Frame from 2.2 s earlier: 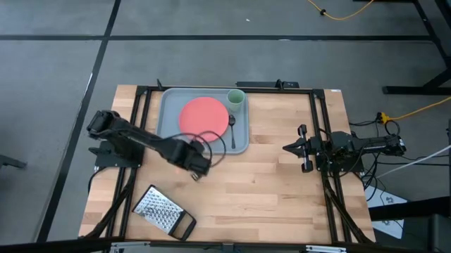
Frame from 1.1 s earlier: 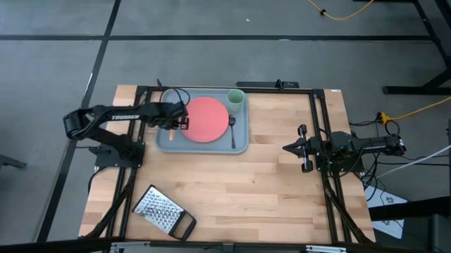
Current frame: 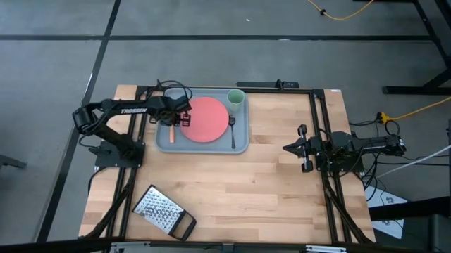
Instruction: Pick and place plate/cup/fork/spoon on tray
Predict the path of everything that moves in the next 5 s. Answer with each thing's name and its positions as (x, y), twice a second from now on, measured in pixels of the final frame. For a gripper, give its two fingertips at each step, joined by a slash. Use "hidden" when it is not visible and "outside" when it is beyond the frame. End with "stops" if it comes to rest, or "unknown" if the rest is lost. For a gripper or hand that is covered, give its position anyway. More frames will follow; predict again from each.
robot's left gripper: (171, 124)/(175, 124) (185, 128)/(188, 130) (192, 144)/(193, 148) (184, 144)/(185, 147) (183, 145)/(183, 149) stops

